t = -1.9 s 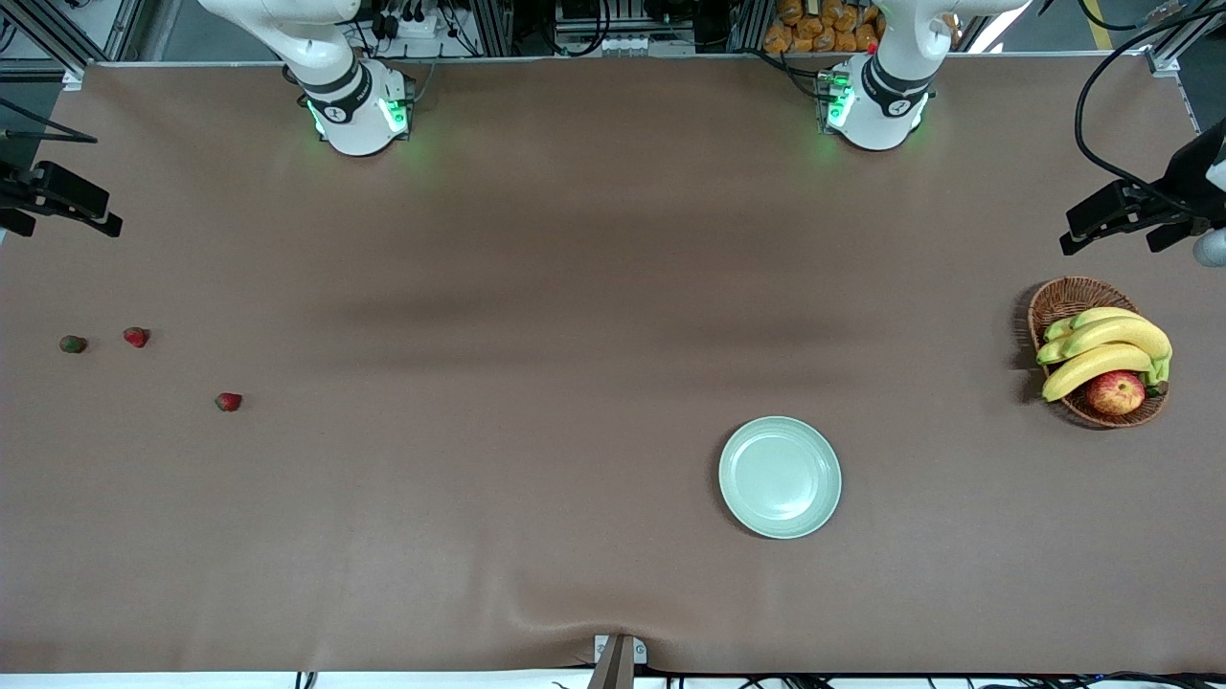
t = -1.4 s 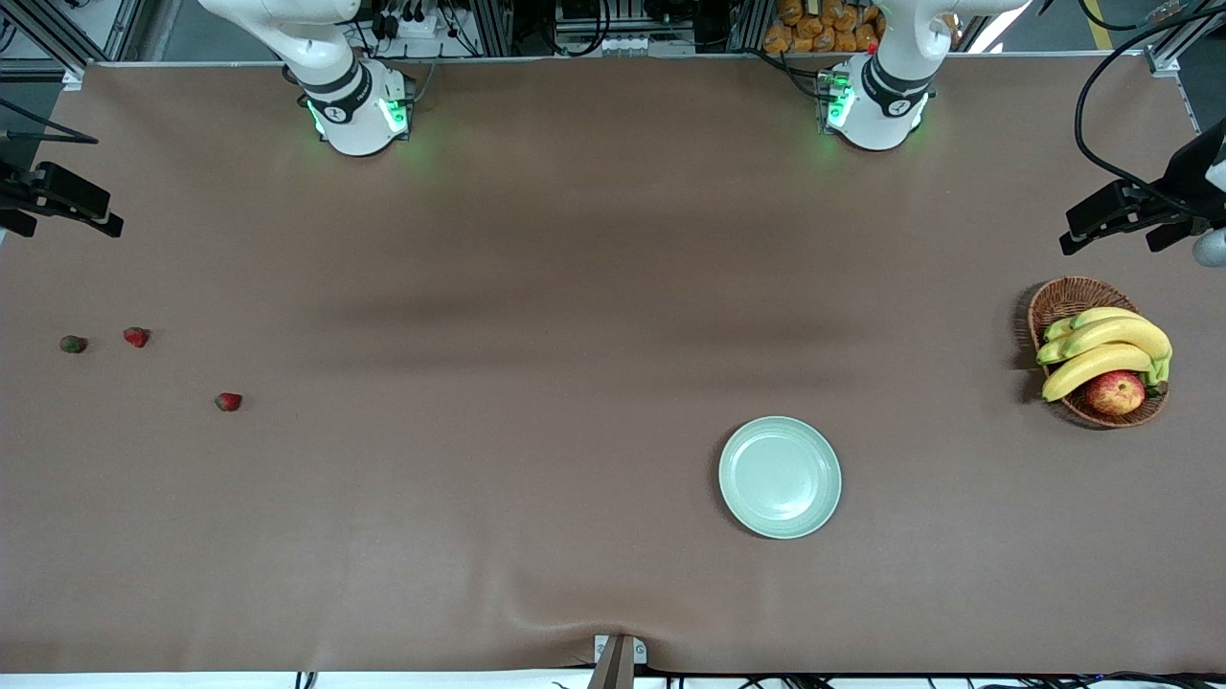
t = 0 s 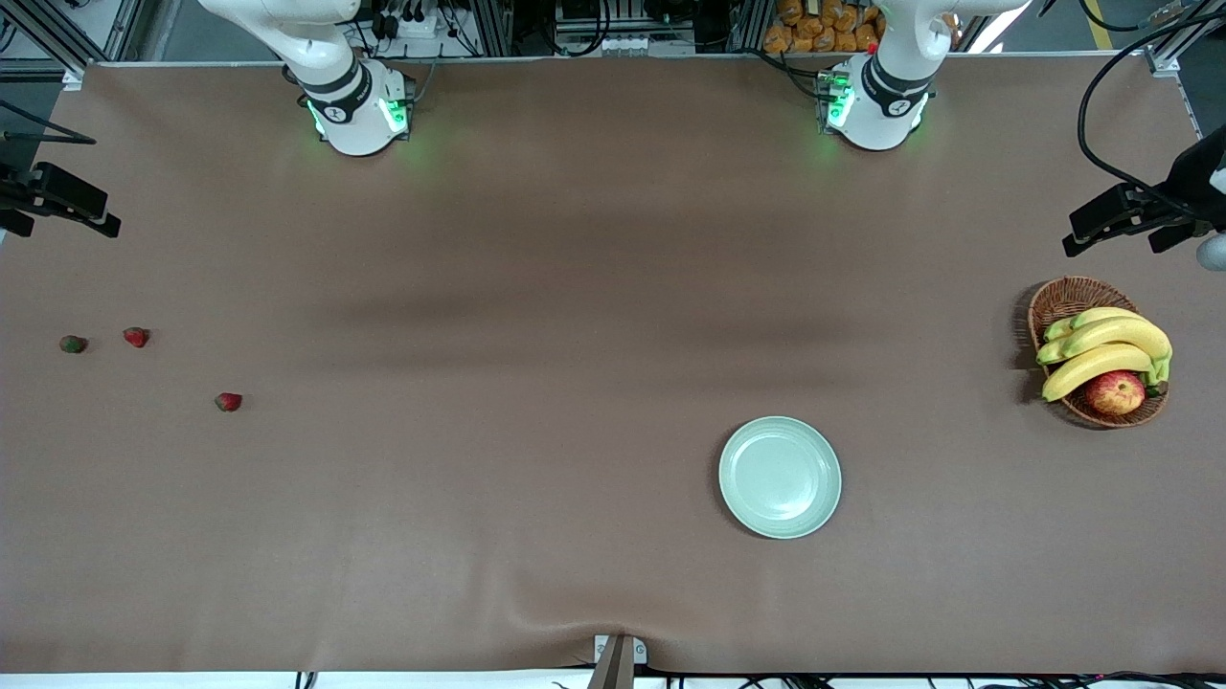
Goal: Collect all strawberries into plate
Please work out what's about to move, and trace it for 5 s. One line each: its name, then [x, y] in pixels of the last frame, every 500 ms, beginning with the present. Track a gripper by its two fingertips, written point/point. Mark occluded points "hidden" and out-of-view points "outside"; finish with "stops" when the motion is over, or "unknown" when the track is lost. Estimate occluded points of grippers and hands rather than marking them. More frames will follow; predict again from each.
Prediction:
robot's right gripper: [44, 236]/[121, 236] [44, 236]/[121, 236] [44, 236]/[121, 236] [44, 236]/[121, 236] [44, 236]/[121, 236] [44, 236]/[121, 236] [43, 236]/[120, 236] [22, 243]/[103, 246] [45, 317]/[122, 320] [98, 370]/[161, 376] [157, 391]/[213, 395]

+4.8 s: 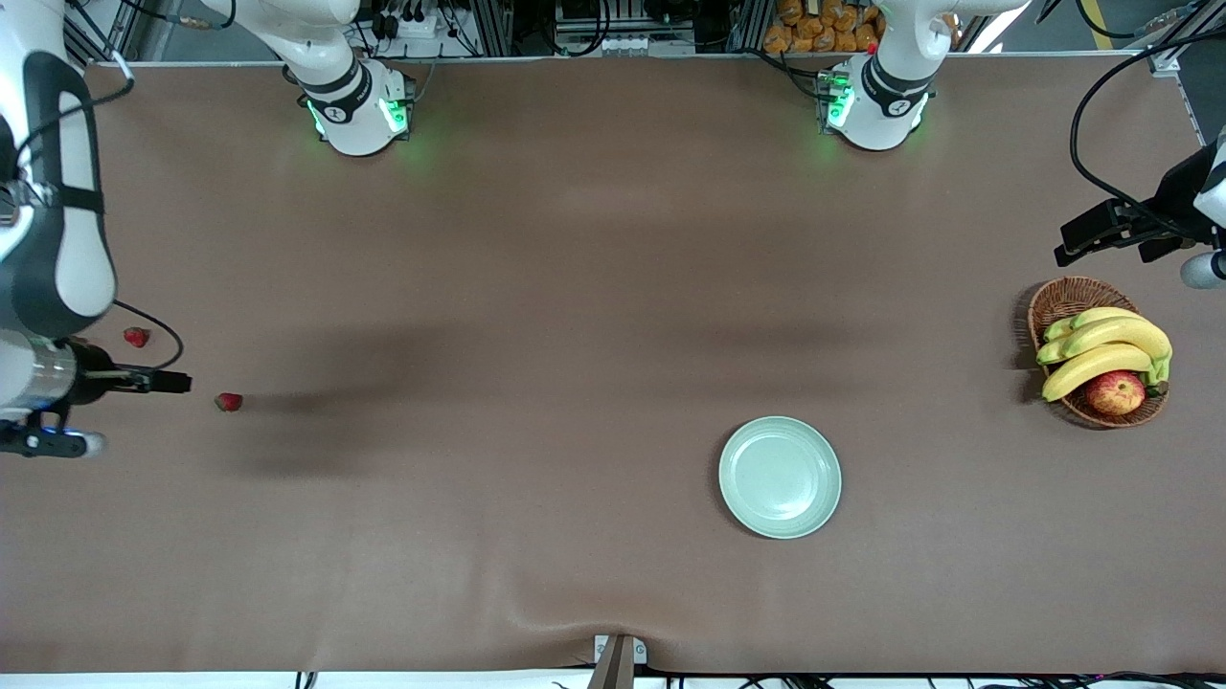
red strawberry: [228, 402] [228, 402] hidden hidden hidden [229, 402] [241, 409] [275, 427] [365, 433] hidden hidden
robot's left gripper: [1061, 260]/[1138, 255] [1061, 261]/[1139, 256] [1061, 261]/[1139, 256] [1059, 263]/[1136, 258] [1058, 264]/[1135, 259] [1058, 264]/[1135, 259] [1058, 264]/[1135, 259] [1058, 264]/[1135, 259] [1058, 265]/[1135, 259] [1055, 268]/[1131, 263] [1044, 276]/[1119, 271]
robot's right gripper: [133, 382]/[192, 388] [165, 407]/[220, 411] [207, 405]/[257, 408] [199, 396]/[246, 397] [208, 401]/[255, 400] [214, 402]/[256, 401] [231, 404]/[246, 403] [238, 432]/[255, 428] [362, 438]/[378, 428] [498, 419]/[512, 409] [604, 397]/[617, 386]

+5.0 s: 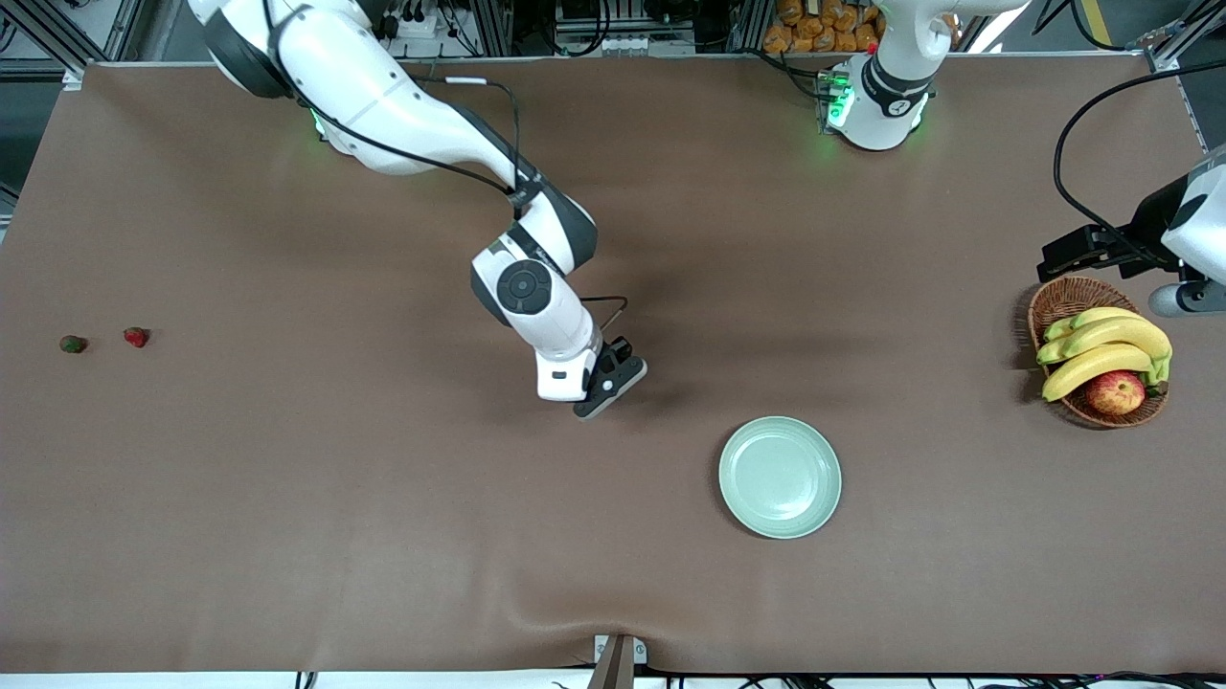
robot's left gripper: [1043, 276]/[1118, 271] [1025, 285]/[1099, 281] [976, 310]/[1048, 310] [890, 360]/[958, 358] [783, 375]/[847, 373] [697, 387]/[756, 386] [635, 382]/[689, 386] [618, 382]/[669, 388] [608, 380]/[651, 388] [612, 383]/[650, 392] [617, 384]/[647, 392]
robot's right gripper: [607, 397]/[619, 386] [621, 398]/[635, 385] [585, 428]/[626, 396] [406, 444]/[460, 422] [197, 410]/[251, 399] [103, 371]/[157, 364] [83, 360]/[135, 349] [115, 350]/[160, 336] [114, 347]/[159, 334] [118, 348]/[159, 336] [138, 343]/[153, 339]

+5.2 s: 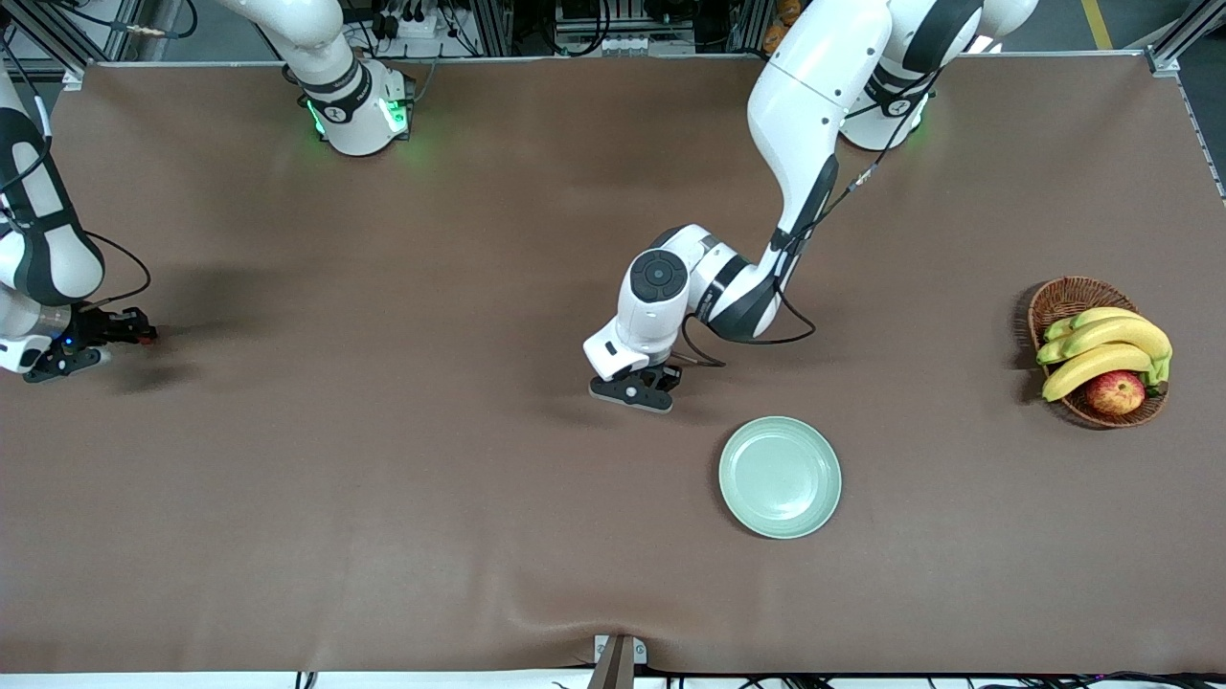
red strawberry: [144, 337] [154, 374] [216, 413] [336, 438] [442, 427] [549, 417] [611, 414] [615, 420] stops
robot's left gripper: [619, 385]/[645, 391] [623, 385]/[645, 390] [626, 394]/[641, 397] [693, 440]/[709, 444] [768, 472]/[785, 476] [771, 473]/[813, 480] [766, 471]/[821, 481] [765, 471]/[820, 481] [711, 454]/[765, 459] [653, 423]/[706, 430] [609, 403]/[659, 415]
robot's right gripper: [144, 342]/[159, 337] [154, 383]/[170, 375] [214, 424]/[229, 412] [334, 450]/[346, 435] [455, 445]/[464, 430] [570, 426]/[577, 410] [611, 433]/[620, 412] [561, 480]/[588, 434] [454, 510]/[490, 465] [329, 483]/[371, 439] [153, 455]/[204, 424]

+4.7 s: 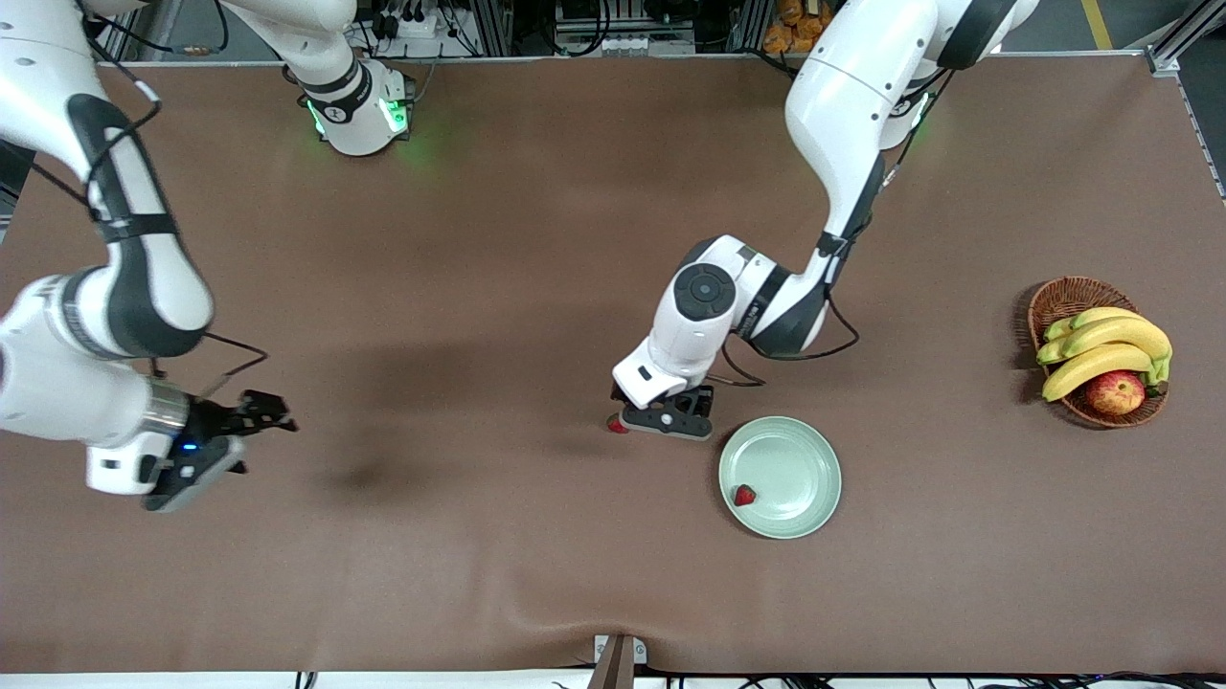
red strawberry: [617, 423] [617, 423] [617, 423] [617, 423] [617, 424] [617, 425] [630, 441] [705, 473] hidden hidden [803, 511]
strawberry with green top: hidden [73, 344] [73, 344] [73, 344] [73, 344] [73, 344] [73, 344] [76, 347] [158, 403] [240, 460] hidden
robot's left gripper: [629, 409]/[682, 418] [604, 404]/[651, 416] [602, 406]/[638, 417] [601, 420]/[631, 430] [603, 421]/[628, 430] [606, 423]/[624, 429] [616, 437]/[635, 443] [691, 473]/[711, 479] [785, 501]/[805, 508] [786, 494]/[824, 506] [782, 490]/[837, 508]
robot's right gripper: [254, 470]/[299, 431] [84, 427]/[138, 402] [19, 349]/[70, 329] [47, 348]/[89, 320] [43, 362]/[84, 329] [56, 363]/[94, 330] [69, 363]/[98, 337] [80, 356]/[93, 345] [99, 420]/[112, 406] [229, 477]/[238, 459] [424, 472]/[427, 453]

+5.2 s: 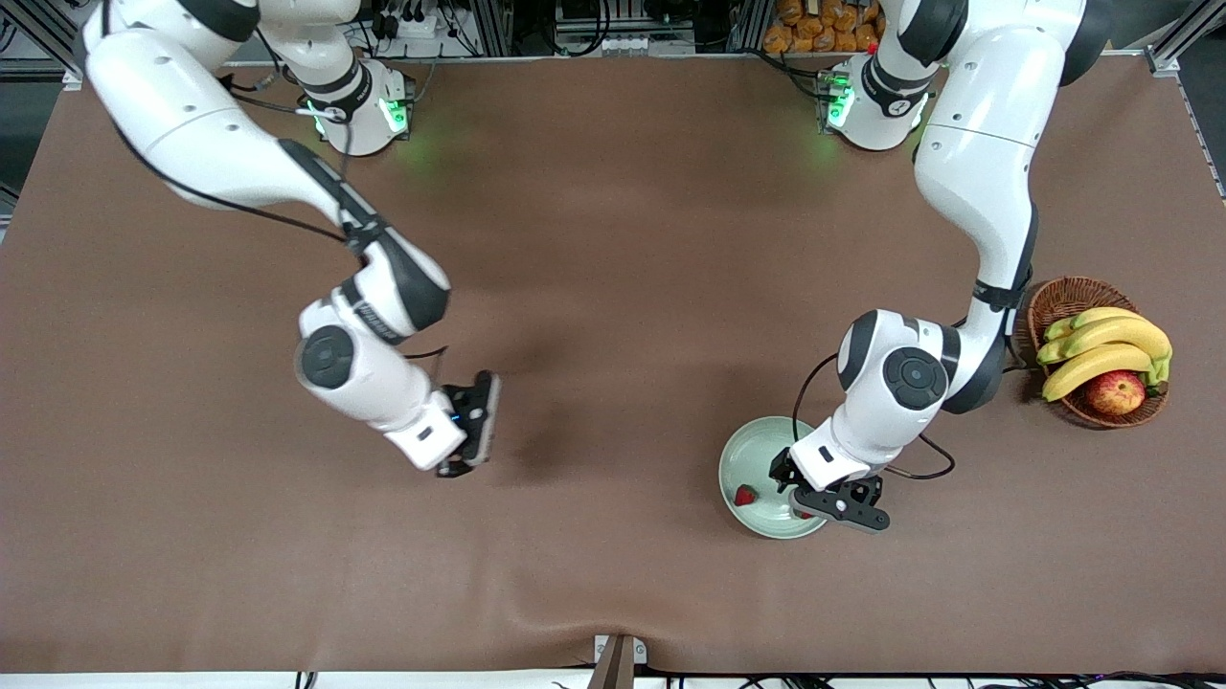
robot's left gripper: [782, 490]/[837, 508] [775, 485]/[830, 502] [771, 481]/[825, 499] [739, 467]/[792, 484] [650, 424]/[702, 438] [604, 392]/[654, 408] [598, 396]/[642, 414] [598, 402]/[635, 418] [597, 405]/[631, 420] [602, 408]/[623, 417] [600, 406]/[620, 415]
robot's right gripper: [481, 461]/[485, 443] [578, 434]/[583, 417] [612, 435]/[624, 409] [520, 474]/[558, 430] [362, 445]/[417, 414] [174, 378]/[240, 362] [88, 290]/[155, 284] [77, 250]/[143, 251] [72, 246]/[145, 244] [54, 252]/[128, 248] [28, 249]/[104, 247]

